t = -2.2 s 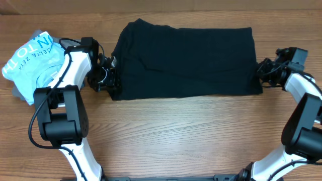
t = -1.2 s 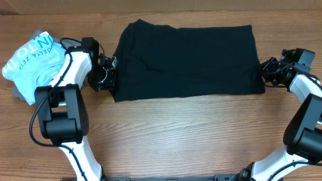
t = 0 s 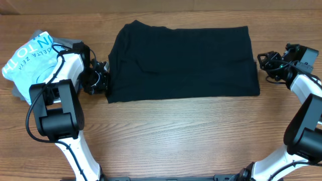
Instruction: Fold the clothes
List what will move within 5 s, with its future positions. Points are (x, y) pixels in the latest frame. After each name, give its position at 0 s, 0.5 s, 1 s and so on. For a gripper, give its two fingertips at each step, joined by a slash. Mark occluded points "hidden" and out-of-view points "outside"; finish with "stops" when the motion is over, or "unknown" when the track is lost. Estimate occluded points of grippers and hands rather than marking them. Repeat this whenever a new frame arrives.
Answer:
black t-shirt: (181, 63) (181, 63) (181, 63) (180, 64) (179, 65) (179, 67) (179, 70) (180, 74) stops
robot's left gripper: (110, 93)/(110, 93) (110, 93)/(111, 92) (110, 93)/(110, 93) (108, 94)/(112, 93) (106, 96)/(115, 94) (108, 98)/(108, 98) (99, 98)/(106, 96) (113, 65)/(122, 65) (144, 80)/(151, 78) (138, 82)/(147, 79) (139, 79)/(145, 77)
robot's right gripper: (258, 56)/(263, 63) (262, 84)/(267, 93) (257, 89)/(257, 90) (261, 93)/(265, 100) (253, 93)/(257, 101) (255, 104)/(256, 104) (262, 104)/(268, 113) (265, 90)/(271, 99) stops

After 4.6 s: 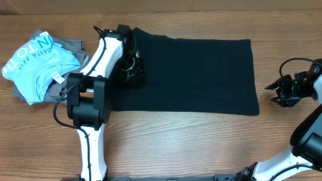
robot's left gripper: (136, 82)/(145, 79) (139, 79)/(145, 77) (143, 75)/(143, 75) (146, 63)/(146, 63) (147, 63)/(155, 61) (116, 73)/(119, 72) (125, 73)/(126, 73) (119, 65)/(119, 65) (117, 59)/(123, 57) (120, 62)/(126, 60) (123, 64)/(123, 64)

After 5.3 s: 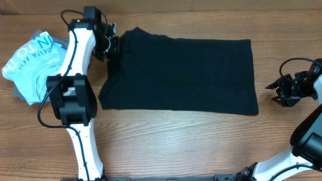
black t-shirt: (179, 74) (177, 72) (177, 72) (178, 72) (178, 73) (175, 75) (175, 76) (177, 78) (179, 81) (181, 82) (181, 83)
robot's left gripper: (120, 54)/(121, 54) (113, 54)/(123, 52) (107, 75)/(115, 73) (123, 98)/(128, 97) (123, 105)/(128, 104) (117, 98)/(122, 97) (109, 73)/(114, 73) (116, 94)/(116, 94) (115, 115)/(115, 115) (117, 114)/(117, 114) (120, 106)/(120, 106)
robot's right gripper: (265, 88)/(271, 98) (265, 88)/(271, 98) (255, 96)/(260, 105) (247, 87)/(249, 89) (254, 81)/(259, 87) (253, 91)/(256, 97) (241, 103)/(241, 103) (244, 111)/(244, 111) (245, 113)/(245, 113) (248, 117)/(248, 117) (248, 117)/(248, 117)

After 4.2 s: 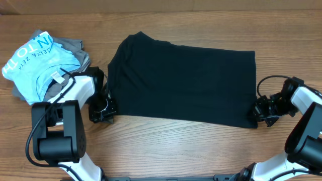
black t-shirt: (181, 82) (181, 83) (182, 84) (182, 84) (181, 88) (180, 91) (179, 93) (179, 93) (182, 96) stops
robot's left gripper: (112, 123)/(112, 123) (118, 102)/(118, 101) (118, 114)/(118, 114) (113, 126)/(113, 126) (108, 102)/(113, 100) (112, 116)/(113, 116) (111, 129)/(113, 128) (105, 94)/(114, 91) (105, 89)/(112, 87) (104, 54)/(124, 52) (124, 48)/(140, 48)
robot's right gripper: (247, 117)/(247, 117) (248, 117)/(248, 117) (249, 117)/(249, 117) (252, 114)/(253, 115) (256, 98)/(261, 106) (255, 97)/(260, 105) (254, 99)/(259, 106) (249, 111)/(249, 111) (257, 117)/(257, 118) (279, 57)/(285, 66) (265, 59)/(271, 67)

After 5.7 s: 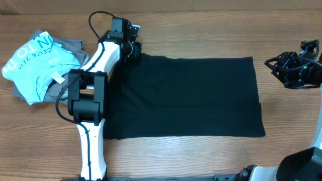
robot's left gripper: (137, 51)/(138, 51) (137, 45)/(137, 45) (136, 78)/(137, 78) (138, 75)/(145, 76) (137, 68)/(145, 69) (142, 68)/(142, 68) (134, 58)/(142, 59) (138, 72)/(138, 72) (128, 69)/(138, 69) (128, 75)/(131, 75) (131, 72)/(132, 72)
robot's right gripper: (264, 64)/(271, 72) (268, 63)/(276, 71) (269, 61)/(277, 70) (270, 57)/(280, 66) (267, 61)/(275, 70) stops

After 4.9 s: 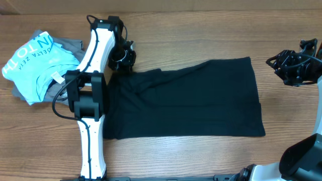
black t-shirt: (185, 101) (185, 101) (184, 101) (184, 99) (181, 95) stops
robot's left gripper: (132, 72)/(132, 72) (126, 74)/(132, 74) (127, 77)/(131, 77) (131, 66)/(131, 66) (125, 35)/(125, 35) (127, 23)/(129, 23) (125, 36)/(131, 35) (123, 49)/(132, 48) stops
robot's right gripper: (266, 62)/(275, 72) (266, 62)/(275, 72) (266, 63)/(274, 72) (266, 63)/(274, 72) (266, 63)/(274, 72) (268, 58)/(277, 67) (263, 48)/(271, 55) (239, 52)/(247, 56) (242, 55)/(249, 60) (247, 61)/(247, 61) (250, 56)/(255, 61)

